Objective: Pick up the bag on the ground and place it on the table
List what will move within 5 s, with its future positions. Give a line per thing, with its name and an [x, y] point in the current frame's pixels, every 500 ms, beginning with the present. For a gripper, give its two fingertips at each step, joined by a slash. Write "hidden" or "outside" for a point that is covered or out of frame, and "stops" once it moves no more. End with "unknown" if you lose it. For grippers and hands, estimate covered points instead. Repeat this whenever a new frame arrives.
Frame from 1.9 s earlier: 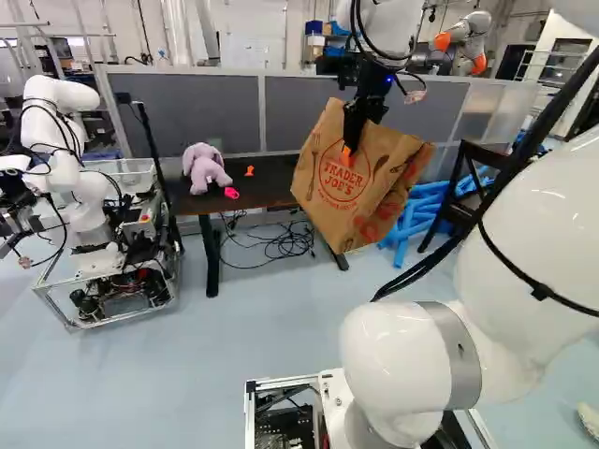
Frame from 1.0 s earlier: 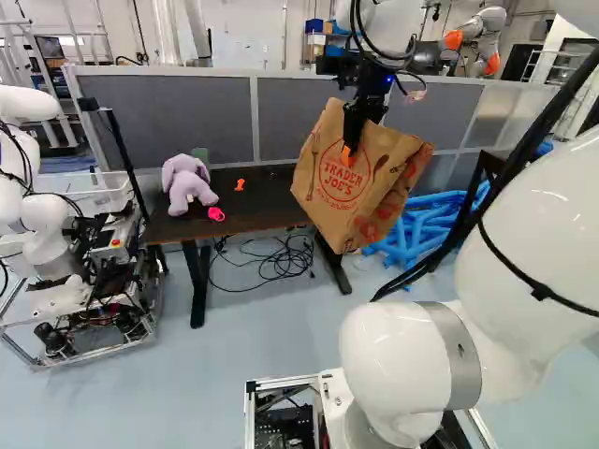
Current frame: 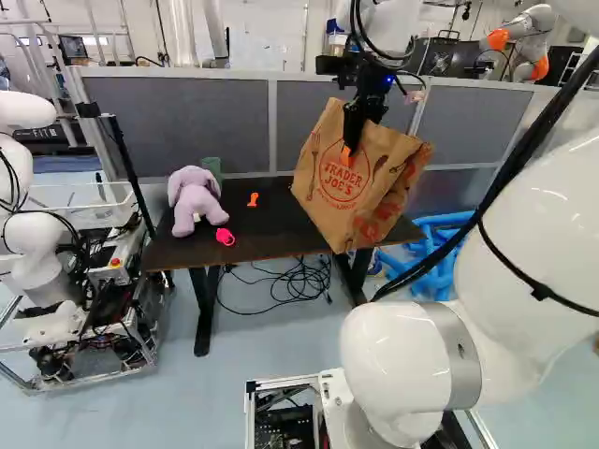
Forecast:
brown Trader Joe's paper bag: [358, 178] [356, 175] [353, 171] [347, 169] [341, 171] [334, 175] [326, 180] [318, 187] [315, 193] stops
robot's right gripper: [347, 165]/[349, 165] [346, 163]/[348, 163] [343, 160]/[345, 160] [340, 156]/[341, 156] [336, 160]/[337, 160] [330, 165]/[331, 165] [322, 171]/[323, 171] [313, 178]/[314, 178] [310, 186]/[311, 186] [309, 187]/[311, 187] [299, 186]/[322, 182]

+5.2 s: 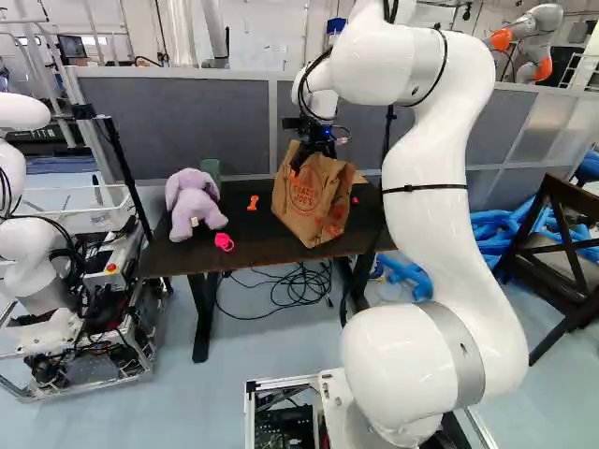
brown Trader Joe's paper bag: [313, 195] [313, 195] [313, 195] [313, 195] [313, 195] [313, 195] [313, 195] [311, 191] [308, 184] [305, 177] [302, 171]
robot's right gripper: [297, 184]/[325, 179] [297, 181]/[325, 176] [297, 172]/[326, 167] [299, 166]/[329, 161] [301, 158]/[332, 154] [301, 149]/[333, 146] stops

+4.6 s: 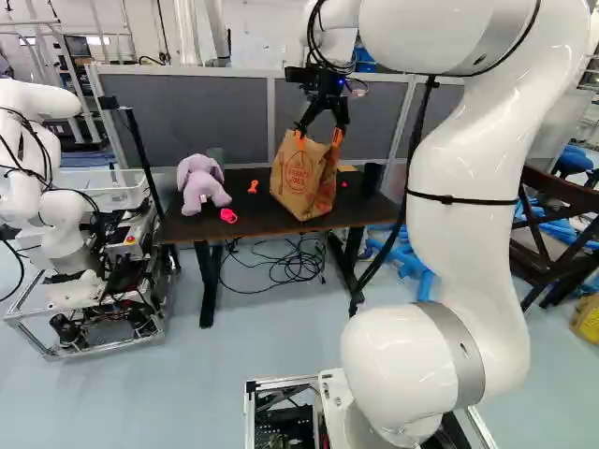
robot's right gripper: [301, 149]/[333, 146] [301, 149]/[333, 146] [301, 149]/[333, 146] [301, 149]/[333, 146] [301, 151]/[333, 147] [301, 155]/[333, 150] [301, 161]/[334, 155] [301, 168]/[335, 161] [302, 176]/[336, 168] [304, 183]/[339, 176] [305, 189]/[342, 184]

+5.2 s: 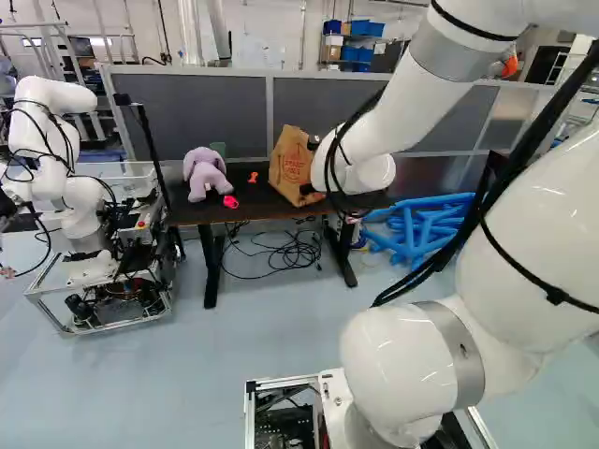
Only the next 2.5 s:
robot's right gripper: [306, 191]/[343, 187] [308, 196]/[346, 192] [309, 199]/[349, 197] stops

